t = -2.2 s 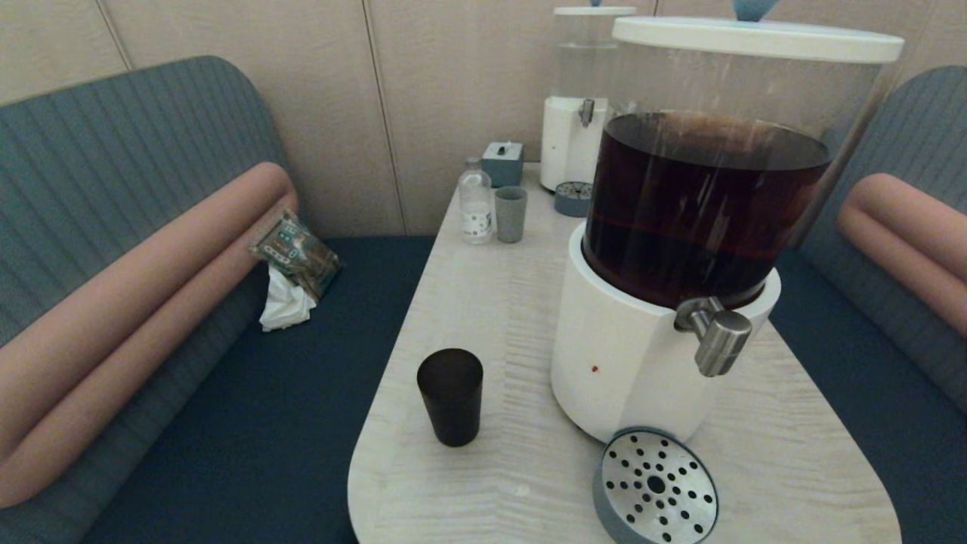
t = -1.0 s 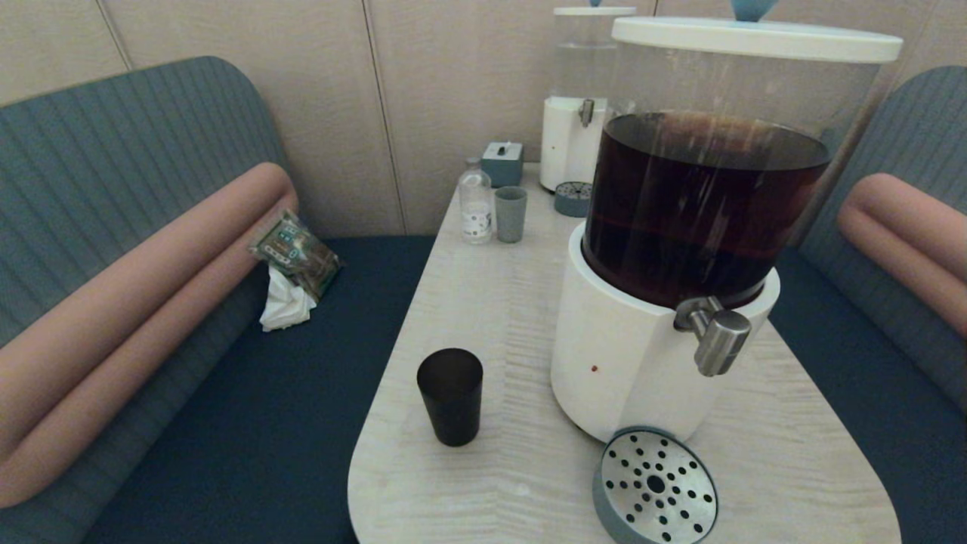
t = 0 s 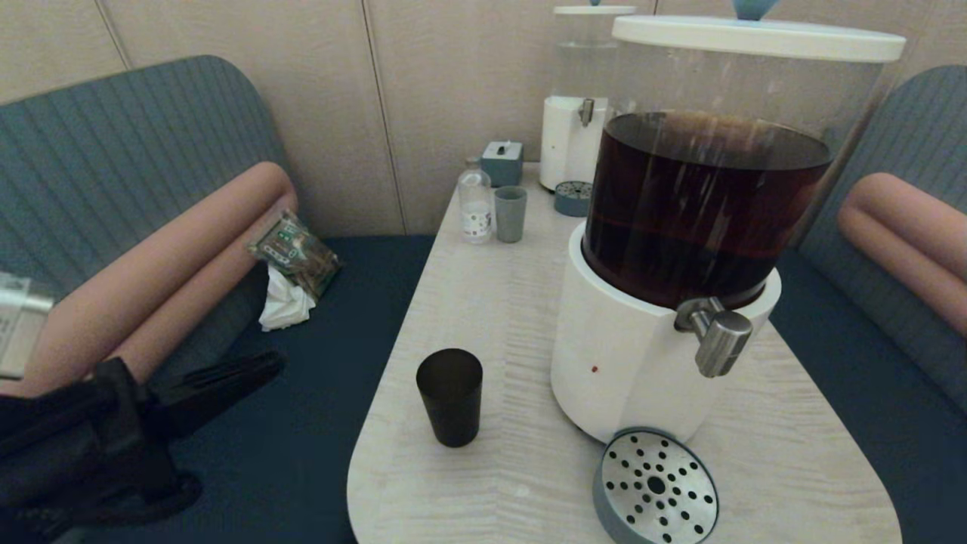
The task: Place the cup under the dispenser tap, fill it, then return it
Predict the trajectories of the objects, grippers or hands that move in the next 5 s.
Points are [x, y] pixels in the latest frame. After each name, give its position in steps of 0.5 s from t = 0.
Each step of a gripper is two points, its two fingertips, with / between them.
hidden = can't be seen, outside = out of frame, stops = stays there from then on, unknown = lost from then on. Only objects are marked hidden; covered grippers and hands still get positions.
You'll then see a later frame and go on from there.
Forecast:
robot's left gripper: [271, 351]/[272, 352] [305, 312]/[314, 318] [298, 333]/[335, 346] [343, 357]/[372, 402] [357, 384]/[370, 445] [367, 371]/[382, 424] [399, 370]/[412, 425] [426, 371]/[439, 426] [450, 367]/[467, 418] [463, 362]/[482, 410] [463, 376]/[475, 405]

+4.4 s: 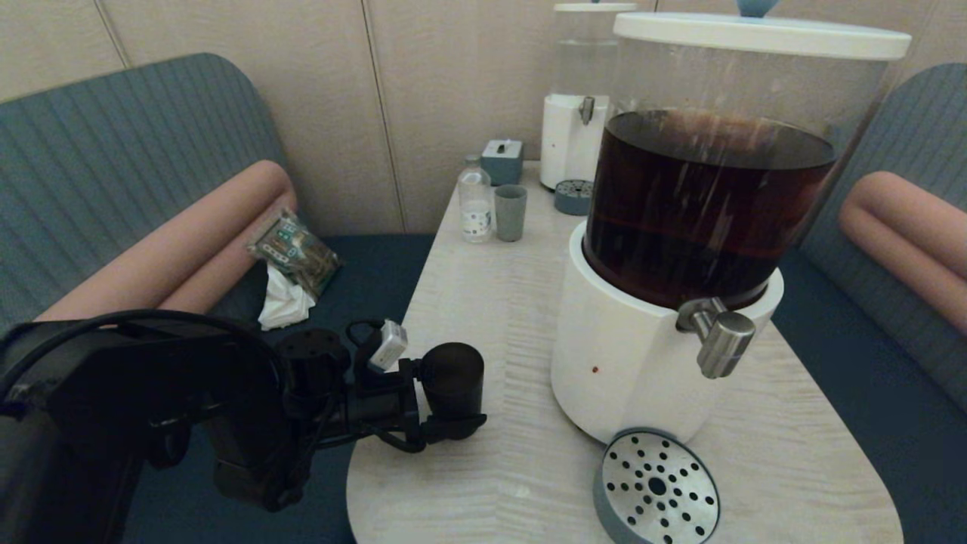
black plastic cup: [453, 390] [443, 391] [440, 396] [491, 423] [544, 431] [598, 439] [651, 446] [655, 444] [659, 442] [664, 440] [669, 443]
robot's left gripper: [463, 362]/[482, 412] [465, 374]/[477, 403] [453, 386]/[464, 422] [513, 406]/[525, 464] [592, 395]/[616, 452] [636, 412]/[662, 467] [656, 428]/[684, 480] [662, 429]/[689, 478] [666, 424]/[693, 471] stops

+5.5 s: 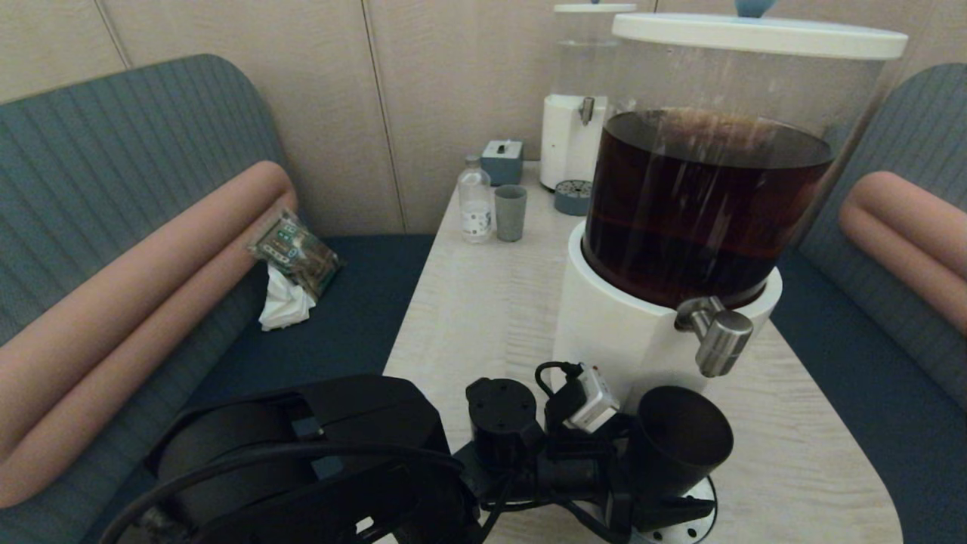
robot's left gripper: [656, 415]/[698, 484] [647, 431]/[694, 510] [632, 433]/[684, 518] [611, 460]/outside [597, 484]/outside [623, 507]/[624, 509] [635, 497]/[636, 499] [642, 491]/[643, 492] [642, 491]/[643, 493] [623, 519]/[624, 521] [553, 479]/[554, 481]

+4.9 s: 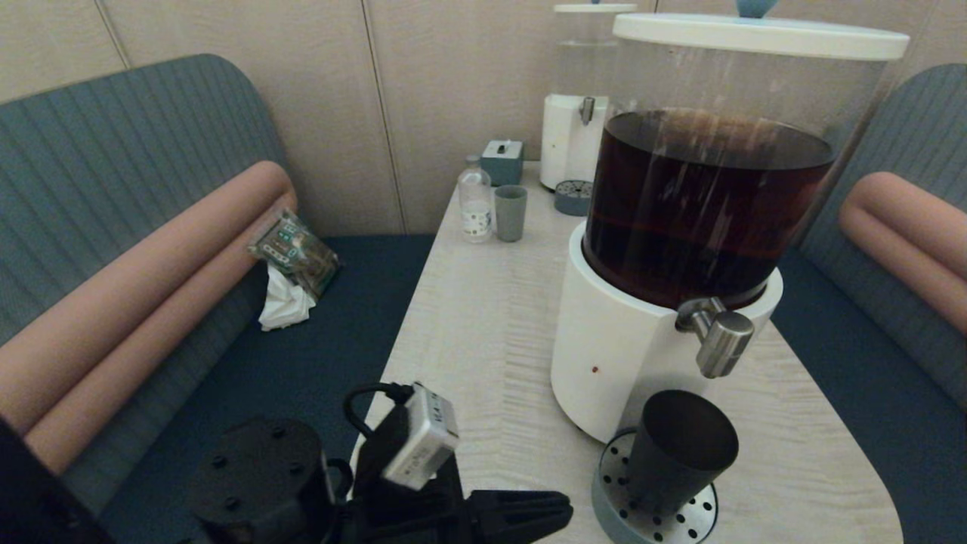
robot's left gripper: [565, 497]/[566, 499] [432, 351]/[433, 352] [213, 313]/[213, 314] outside outside outside outside outside outside outside outside

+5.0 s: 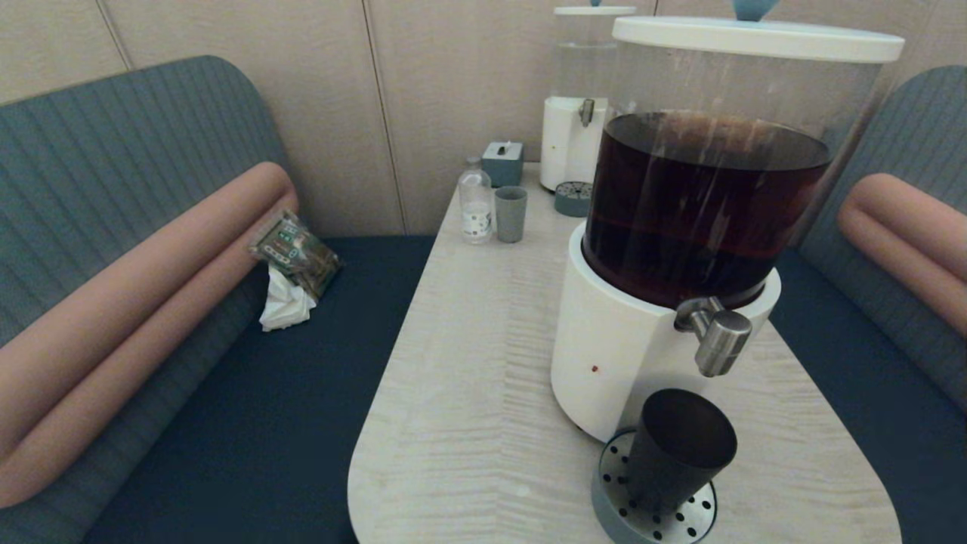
robot's right gripper: outside outside outside outside outside [933, 365]/[934, 365] [845, 323]/[846, 323] [800, 350]/[800, 350] [767, 331]/[768, 330] [749, 315]/[750, 315] [738, 313]/[739, 312]

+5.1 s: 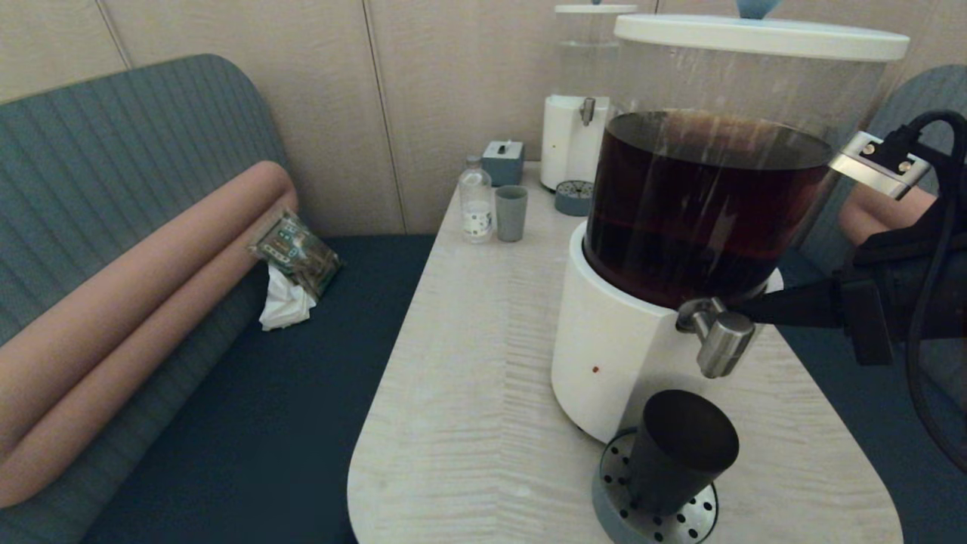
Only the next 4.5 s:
robot's right gripper: [736, 311]/[737, 310] [719, 307]/[719, 306] [710, 301]/[710, 300] [702, 306]/[703, 305] [693, 310]/[693, 309] [689, 312]/[690, 311] [690, 299]/[691, 298] [689, 299]/[690, 298] [693, 316]/[694, 314] [692, 309]/[692, 307]

